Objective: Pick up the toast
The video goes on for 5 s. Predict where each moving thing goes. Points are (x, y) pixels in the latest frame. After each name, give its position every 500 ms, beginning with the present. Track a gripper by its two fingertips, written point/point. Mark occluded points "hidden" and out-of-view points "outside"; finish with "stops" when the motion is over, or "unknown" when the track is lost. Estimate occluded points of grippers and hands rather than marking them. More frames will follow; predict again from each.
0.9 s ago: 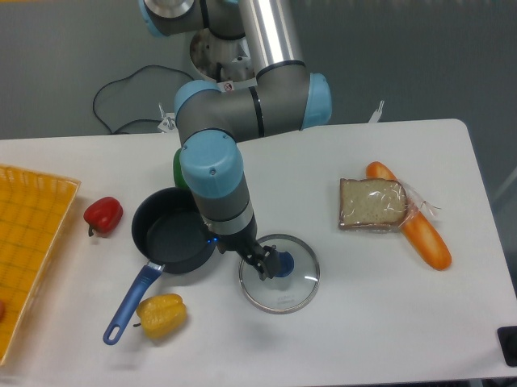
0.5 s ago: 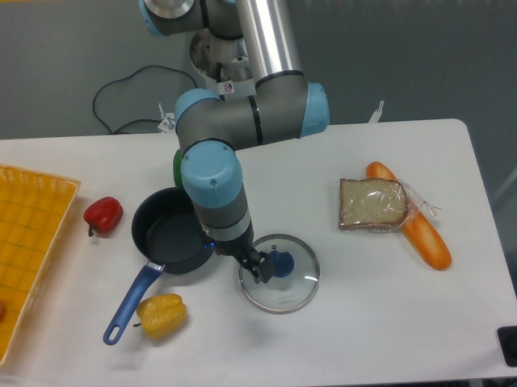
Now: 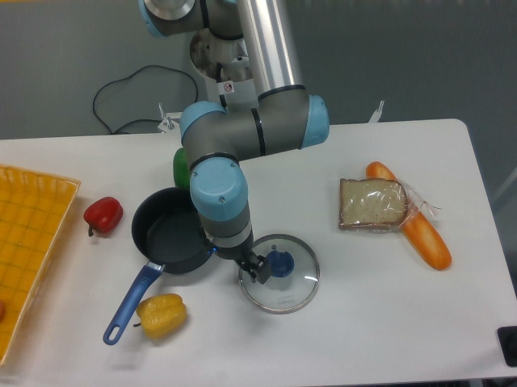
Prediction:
gripper: (257, 282)/(221, 256) (268, 285)/(230, 261) (290, 277)/(251, 255) (299, 265)/(270, 232) (309, 249)/(289, 213) (341, 236)/(323, 199) (368, 224)/(354, 186) (400, 213)/(385, 176) (409, 209)/(393, 173) (403, 209)/(388, 173) (400, 208)/(385, 172)

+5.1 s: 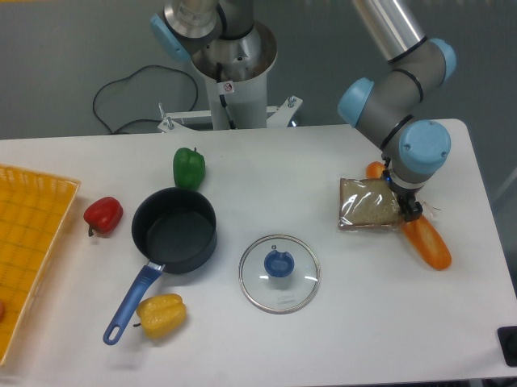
toast in plastic wrap: (375, 204) (373, 205) (373, 206) (374, 209) (376, 212) (377, 216) (377, 216) (375, 216) (376, 211) (363, 213) (343, 219)
gripper: (401, 210)/(386, 174) (396, 217)/(382, 181) (395, 217)/(381, 182) (394, 215)/(381, 185) (390, 216)/(380, 194) (395, 214)/(385, 194) (387, 207)/(385, 201) (383, 205)/(383, 205) (386, 200)/(386, 200) (373, 201)/(373, 201) (357, 201)/(357, 201)

